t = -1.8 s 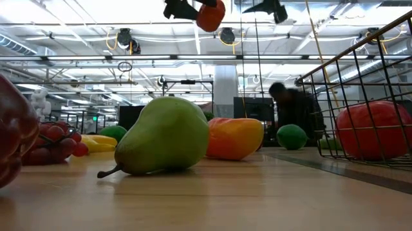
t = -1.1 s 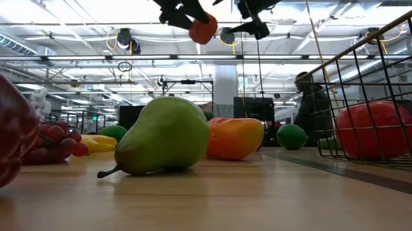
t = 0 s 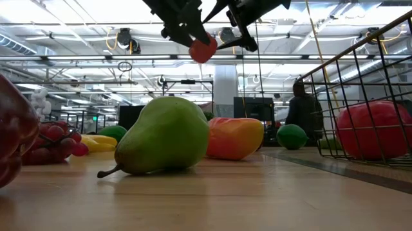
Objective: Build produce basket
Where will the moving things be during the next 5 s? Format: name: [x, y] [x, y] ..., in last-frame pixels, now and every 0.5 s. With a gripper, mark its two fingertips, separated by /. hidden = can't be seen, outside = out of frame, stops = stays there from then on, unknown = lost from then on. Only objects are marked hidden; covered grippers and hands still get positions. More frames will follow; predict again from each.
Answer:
orange-red bell pepper: [203, 48] [209, 41] [209, 41] [209, 42] [209, 42] [209, 42] [210, 43] [212, 43] [259, 34] [329, 28] [374, 55]
robot's left gripper: [198, 48]/[210, 42] [204, 41]/[216, 33] [204, 41]/[216, 33] [205, 40]/[217, 32] [205, 40]/[217, 32] [204, 41]/[216, 33] [204, 42]/[216, 33] [200, 31]/[214, 17] [165, 52]/[178, 43] stops
robot's right gripper: [203, 29]/[217, 53] [205, 33]/[217, 54] [205, 37]/[216, 56] [205, 37]/[215, 56] [205, 37]/[215, 56] [204, 36]/[214, 55] [205, 36]/[214, 54] [207, 38]/[216, 56] [236, 31]/[247, 50] [330, 13]/[348, 29] [401, 26]/outside

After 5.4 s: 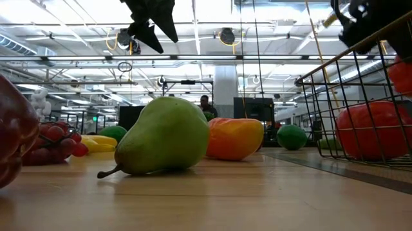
orange-red bell pepper: [411, 76] [406, 89] hidden hidden hidden hidden hidden hidden hidden hidden hidden
robot's left gripper: [163, 52]/[177, 42] [163, 53]/[177, 42] [169, 49]/[185, 36] [174, 44]/[189, 30] [174, 52]/[188, 38] [175, 53]/[190, 37] [175, 51]/[191, 32] [168, 54]/[183, 37] [171, 51]/[188, 32] [172, 51]/[190, 31] [172, 48]/[192, 25]
robot's right gripper: outside [404, 79]/outside [398, 47]/outside [368, 2]/[400, 35] outside/[315, 8] outside/[285, 5] outside/[283, 18] outside/[284, 22] [280, 13]/[292, 40] [246, 30]/[262, 52] [230, 68]/[250, 86]

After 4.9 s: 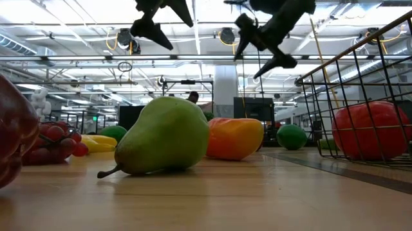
dark red round fruit: [251, 140] [251, 140] [251, 140] [252, 140] [252, 131] [250, 90] [253, 59] hidden hidden hidden hidden
robot's left gripper: [173, 49]/[192, 26] [172, 46]/[192, 24] [172, 47]/[192, 24] [172, 48]/[192, 26] [171, 48]/[191, 28] [172, 48]/[190, 29] [172, 48]/[190, 29] [172, 47]/[192, 25] outside outside outside
robot's right gripper: [234, 67]/[253, 83] [236, 100]/[261, 112] [238, 130]/[265, 137] [239, 139]/[261, 144] [243, 134]/[261, 138] [241, 85]/[256, 96] [252, 25]/[263, 44] outside outside outside outside

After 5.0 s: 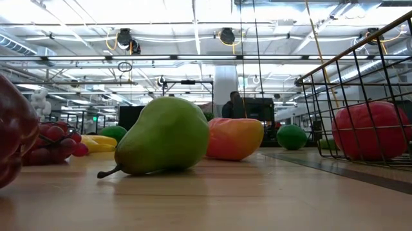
robot's left gripper: outside outside outside outside outside outside outside outside outside outside [186, 1]/outside
robot's right gripper: outside outside outside outside outside outside outside outside outside outside outside/[398, 19]

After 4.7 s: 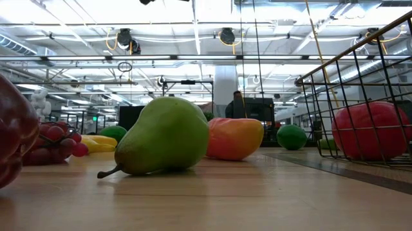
dark red round fruit: hidden [393, 19] [409, 66] [403, 130] stops
robot's left gripper: outside outside outside outside outside outside outside [1, 51]/outside outside outside outside
robot's right gripper: outside [402, 7]/[408, 38] outside outside outside/[395, 54] outside/[320, 15] outside/[316, 14] outside outside/[287, 1] outside outside

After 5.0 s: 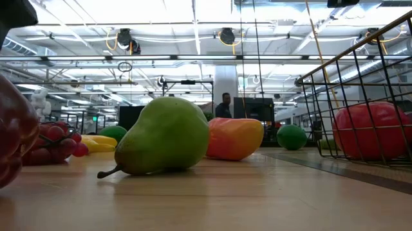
robot's left gripper: outside outside [61, 77]/outside outside outside outside outside outside outside outside outside

